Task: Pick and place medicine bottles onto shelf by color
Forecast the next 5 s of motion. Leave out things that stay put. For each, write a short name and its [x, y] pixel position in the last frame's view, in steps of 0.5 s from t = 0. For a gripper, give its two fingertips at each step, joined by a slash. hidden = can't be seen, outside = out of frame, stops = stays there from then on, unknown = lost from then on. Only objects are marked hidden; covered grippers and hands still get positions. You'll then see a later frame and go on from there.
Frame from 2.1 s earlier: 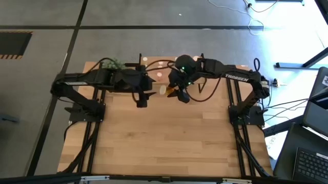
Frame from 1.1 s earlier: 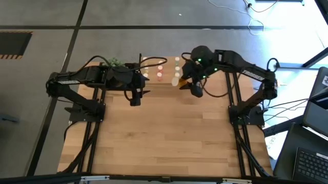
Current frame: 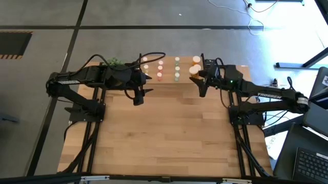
orange pill bottle with white cap: [195, 73] [197, 76] [198, 78] [198, 80] [196, 80] [197, 79] stops
robot's left gripper: [152, 78]/[153, 89] [152, 77]/[154, 87] [152, 72]/[154, 82] stops
robot's right gripper: [190, 77]/[192, 72] [192, 79]/[195, 74] [195, 79]/[200, 75] [193, 80]/[199, 77] [191, 81]/[197, 78] [194, 79]/[199, 77] stops

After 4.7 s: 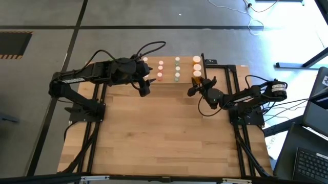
robot's right gripper: [192, 77]/[198, 75] [192, 77]/[198, 75] [191, 78]/[198, 75] [190, 75]/[197, 72] [191, 74]/[198, 72] [191, 74]/[198, 71] [192, 72]/[199, 70] [192, 71]/[199, 68] [191, 71]/[198, 67] [192, 69]/[199, 66] [193, 69]/[201, 66]

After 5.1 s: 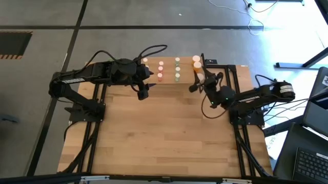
robot's left gripper: [154, 74]/[156, 83] [153, 74]/[155, 84] [152, 77]/[154, 87] [152, 79]/[154, 88] [152, 79]/[154, 88] [152, 78]/[154, 88] [152, 78]/[154, 88] [152, 77]/[154, 87] [152, 77]/[154, 87] [142, 77]/[144, 86] [125, 82]/[125, 92]
robot's right gripper: [194, 70]/[202, 66] [204, 81]/[211, 78] [206, 88]/[206, 88] [199, 91]/[199, 91] [196, 85]/[196, 85] [196, 83]/[196, 83] [193, 86]/[193, 86] [198, 83]/[198, 83] [199, 82]/[199, 82] [188, 85]/[188, 85] [194, 84]/[194, 84]

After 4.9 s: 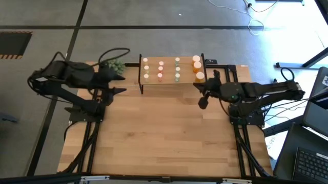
robot's left gripper: [127, 79]/[128, 89] [125, 88]/[125, 98] [128, 87]/[129, 94] [118, 86]/[118, 86] [103, 84]/[103, 84] [101, 88]/[101, 88] [99, 91]/[99, 91] [108, 95]/[108, 95] [122, 103]/[122, 104] [126, 106]/[126, 106] [128, 109]/[128, 109]
robot's right gripper: [193, 84]/[193, 84] [194, 86]/[194, 86] [197, 85]/[197, 85] [213, 89]/[213, 89] [218, 96]/[218, 96] [215, 99]/[215, 99] [218, 100]/[218, 100] [219, 100]/[219, 100] [212, 105]/[212, 105] [212, 106]/[212, 106] [209, 108]/[209, 108]

